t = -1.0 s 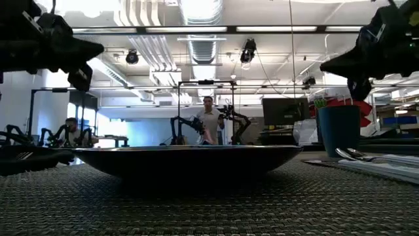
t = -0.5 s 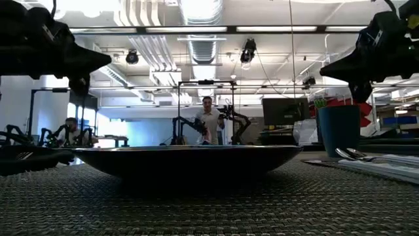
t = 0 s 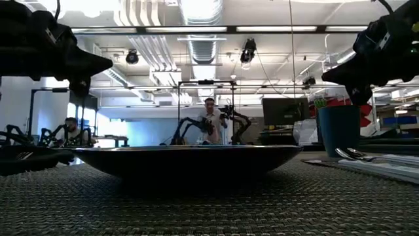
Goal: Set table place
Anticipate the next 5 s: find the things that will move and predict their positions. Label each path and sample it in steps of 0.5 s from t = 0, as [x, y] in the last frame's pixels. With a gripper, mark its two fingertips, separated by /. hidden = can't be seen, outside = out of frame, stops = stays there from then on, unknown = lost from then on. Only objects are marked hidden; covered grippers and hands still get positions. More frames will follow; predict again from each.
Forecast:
left gripper: [113, 62]/[113, 65] [114, 67]/[114, 70] [115, 71]/[115, 74] [115, 74]/[115, 78] [116, 77]/[116, 80] stops

